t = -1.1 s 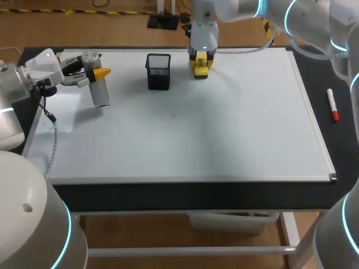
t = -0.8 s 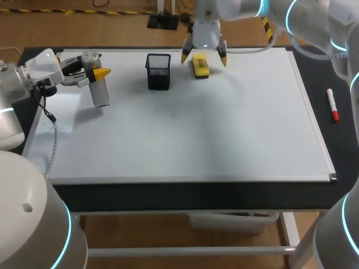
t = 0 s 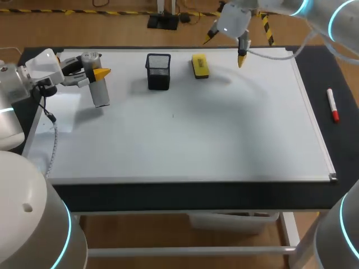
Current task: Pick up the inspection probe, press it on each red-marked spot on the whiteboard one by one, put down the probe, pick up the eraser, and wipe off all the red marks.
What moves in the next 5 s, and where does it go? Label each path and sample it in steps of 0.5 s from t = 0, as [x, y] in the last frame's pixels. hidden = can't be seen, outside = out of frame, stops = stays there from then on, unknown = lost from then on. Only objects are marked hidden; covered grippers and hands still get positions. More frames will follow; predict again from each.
grey cylindrical inspection probe: [96, 80] [96, 80] [96, 80] [96, 78] [101, 68] [116, 50] [134, 35] [147, 33] [154, 33] [155, 37] [156, 43]
robot's left gripper: [100, 62] [100, 62] [100, 62] [100, 62] [104, 51] [122, 32] [140, 17] [155, 15] [162, 17] [162, 20] [163, 25]
robot's right gripper: [223, 55] [236, 49] [249, 45] stops

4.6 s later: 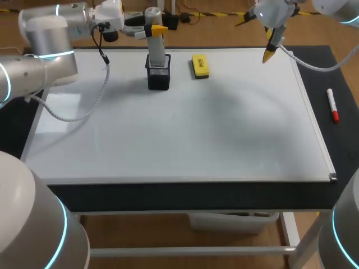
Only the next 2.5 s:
grey cylindrical inspection probe: [155, 38] [157, 44] [158, 50] [157, 54] [157, 57] [158, 58]
robot's left gripper: [162, 21] [164, 27] [165, 35] [163, 40] [164, 41] [158, 39]

